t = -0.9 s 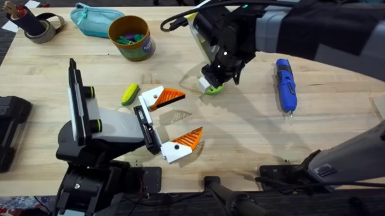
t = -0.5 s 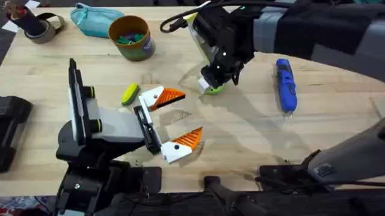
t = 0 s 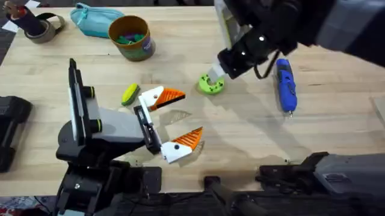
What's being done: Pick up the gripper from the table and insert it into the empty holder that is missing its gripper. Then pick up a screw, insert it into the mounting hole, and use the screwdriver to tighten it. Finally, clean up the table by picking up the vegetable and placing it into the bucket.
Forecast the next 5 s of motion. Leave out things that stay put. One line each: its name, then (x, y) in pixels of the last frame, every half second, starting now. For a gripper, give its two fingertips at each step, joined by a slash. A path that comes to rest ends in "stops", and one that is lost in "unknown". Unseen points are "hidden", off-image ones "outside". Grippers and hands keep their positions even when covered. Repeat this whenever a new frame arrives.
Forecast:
robot's right gripper: (216, 75)/(232, 66) (228, 94)/(244, 86) (229, 98)/(245, 89) (226, 96)/(241, 88) (222, 96)/(236, 88) (220, 97)/(234, 89) (217, 91)/(231, 84) (214, 88)/(229, 81) (218, 87)/(226, 83) (219, 85)/(223, 83) (219, 87)/(222, 85)

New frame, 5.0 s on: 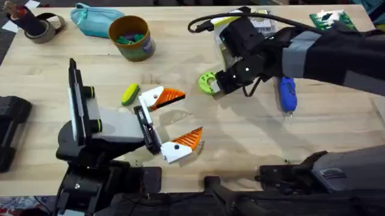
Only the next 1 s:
robot's right gripper: (219, 87)/(222, 85) (221, 86)/(221, 86) (226, 65)/(226, 65)

